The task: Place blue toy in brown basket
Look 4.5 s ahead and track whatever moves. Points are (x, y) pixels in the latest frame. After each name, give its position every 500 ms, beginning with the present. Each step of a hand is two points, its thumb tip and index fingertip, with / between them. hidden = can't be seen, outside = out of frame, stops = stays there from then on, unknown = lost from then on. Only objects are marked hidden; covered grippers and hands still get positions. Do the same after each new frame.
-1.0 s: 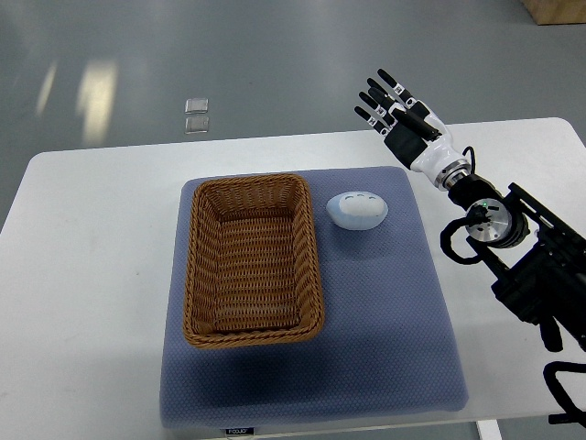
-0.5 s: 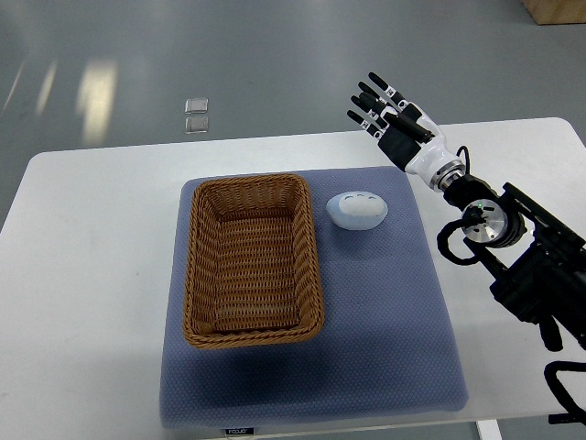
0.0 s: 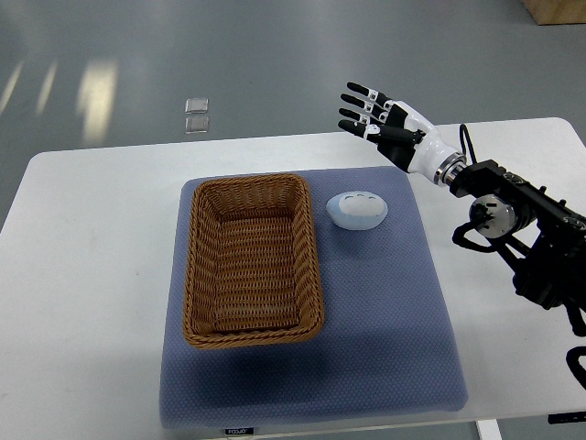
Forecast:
pale blue plush toy: (357, 211) (357, 211) (357, 211) (357, 211) (360, 197) (348, 159) (250, 202) (257, 234) (256, 239) (252, 237)
black and white robot hand: (369, 137)/(348, 84) (368, 176)/(333, 131) (365, 207)/(327, 165) (364, 227)/(331, 183) (363, 213)/(342, 174) (345, 169)/(333, 135) (249, 212)/(229, 179) (253, 242)/(238, 212) (264, 256)/(236, 219) (217, 183)/(191, 137)

